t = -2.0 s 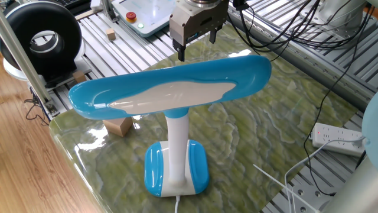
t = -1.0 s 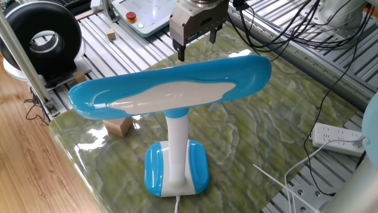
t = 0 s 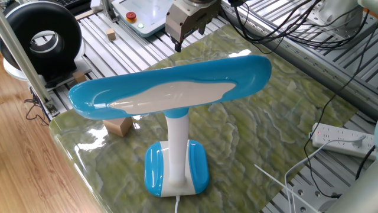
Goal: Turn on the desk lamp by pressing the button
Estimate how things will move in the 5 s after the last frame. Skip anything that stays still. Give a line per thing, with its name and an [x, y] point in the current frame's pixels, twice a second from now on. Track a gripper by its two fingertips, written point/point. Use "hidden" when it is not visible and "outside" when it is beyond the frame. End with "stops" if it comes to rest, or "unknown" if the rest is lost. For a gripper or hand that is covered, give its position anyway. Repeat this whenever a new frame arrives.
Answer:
gripper: [190, 40]/[191, 39] [187, 40]/[189, 39] [185, 47]/[187, 46] [189, 54]/[190, 52] [186, 58]/[187, 56] [179, 68]/[180, 66] [178, 87]/[179, 85] [182, 96]/[182, 94] stops

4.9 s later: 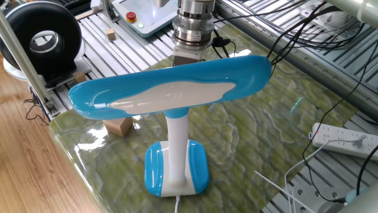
gripper: [184, 97]/[184, 96] [184, 92]/[185, 91] [184, 90]/[185, 89] [184, 87]/[185, 86] [187, 96]/[187, 94] [184, 94]/[185, 92] [180, 89]/[181, 87] [178, 88]/[179, 87] [178, 87]/[179, 86] [181, 84]/[182, 82] [171, 80]/[172, 79]

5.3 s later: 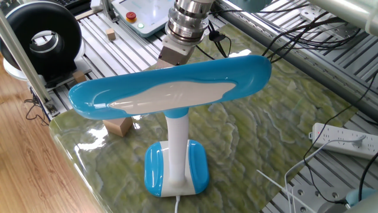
gripper: [168, 81]/[169, 79] [161, 85]/[162, 83] [157, 102]/[158, 101] [166, 123]/[167, 121] [172, 135]/[173, 133] [172, 140]/[173, 139] [170, 141]/[171, 139] [172, 141]/[173, 139] [176, 144]/[176, 142] stops

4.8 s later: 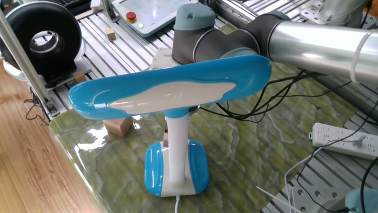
gripper: [175, 144]/[175, 142] [172, 145]/[172, 143] [173, 145]/[173, 144] [174, 146]/[174, 144] [174, 146]/[174, 144] [175, 146]/[175, 144] [177, 144]/[178, 142] [179, 144]/[180, 142] [186, 115]/[187, 113] [185, 81]/[186, 80] [199, 56]/[201, 55]

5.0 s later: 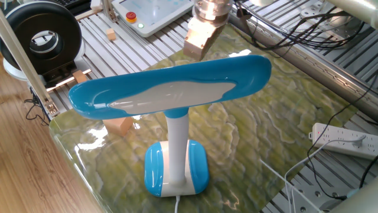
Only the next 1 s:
gripper: [199, 56]/[200, 55] [212, 52]/[213, 50] [208, 54]/[209, 53]

